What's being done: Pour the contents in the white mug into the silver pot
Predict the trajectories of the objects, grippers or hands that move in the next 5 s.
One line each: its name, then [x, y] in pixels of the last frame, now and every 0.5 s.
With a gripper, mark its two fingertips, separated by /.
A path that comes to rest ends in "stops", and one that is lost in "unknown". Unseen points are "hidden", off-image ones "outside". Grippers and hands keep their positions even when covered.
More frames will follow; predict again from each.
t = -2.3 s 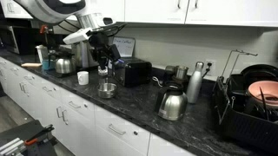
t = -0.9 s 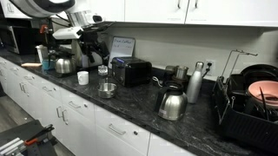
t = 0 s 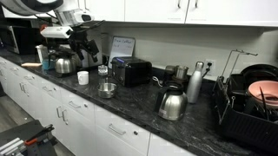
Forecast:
gripper: [96, 61]/[83, 60] [75, 60]/[62, 57] [70, 62]/[57, 59] [70, 62]/[56, 60] [66, 71]/[54, 68] [73, 76]/[62, 73] [79, 77]/[67, 75] [80, 78]/[69, 76] [83, 80]/[72, 78] [83, 80]/[74, 79] [82, 81]/[79, 81]

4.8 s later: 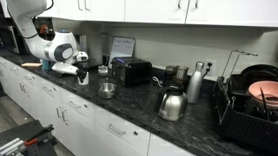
white mug: [83, 78] [85, 78] [84, 77] [81, 73] [84, 75] [82, 76] [84, 77] [86, 78] [88, 78] stops
gripper: [82, 81]/[77, 80] [82, 81]/[81, 81] [82, 81]/[81, 80] [76, 75]/[75, 75] [77, 77]/[76, 77] [75, 78]/[74, 78] [75, 78]/[74, 78] [77, 80]/[76, 79] [81, 78]/[80, 77] stops

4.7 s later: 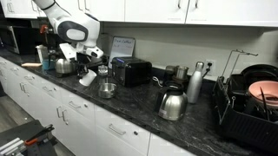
white mug: [88, 78] [89, 80] [89, 79] [89, 78] [89, 78] [89, 77] [91, 75] [98, 76] [101, 76] stops
gripper: [80, 79]/[80, 78] [81, 80]/[80, 79] [82, 78]/[82, 77] [82, 78]/[82, 77] [82, 78]/[82, 77] [82, 74]/[82, 73] [85, 71]/[86, 70] [92, 72]/[93, 72] [96, 71]/[96, 70] [98, 72]/[99, 71] [96, 71]/[97, 70]

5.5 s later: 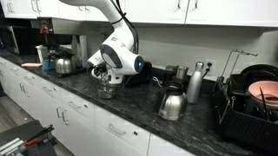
white mug: [100, 75] [101, 75] [102, 76] [103, 76] [103, 77] [102, 76] [97, 76] [92, 76] [86, 75] [79, 74] [77, 74]
gripper: [95, 69]/[96, 68] [95, 67]/[97, 66] [97, 66]/[98, 65] [98, 64]/[99, 63] [99, 64]/[100, 63] [97, 66]/[98, 65] [91, 71]/[92, 70] [86, 73]/[86, 72] [78, 74]/[78, 73] [72, 75]/[71, 74] [66, 77]/[65, 76]

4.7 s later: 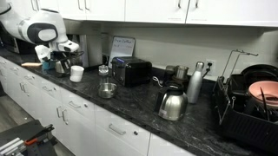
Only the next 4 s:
white mug: [76, 74] [77, 75] [78, 76] [78, 76] [78, 77] [79, 77] [79, 77] [80, 79] [80, 80]
gripper: [69, 76]/[69, 75] [66, 76]/[65, 76] [68, 76]/[68, 75] [72, 80]/[72, 79] [72, 79]/[71, 79] [72, 80]/[72, 79] [73, 80]/[73, 80] [75, 81]/[73, 80] [74, 81]/[70, 78]

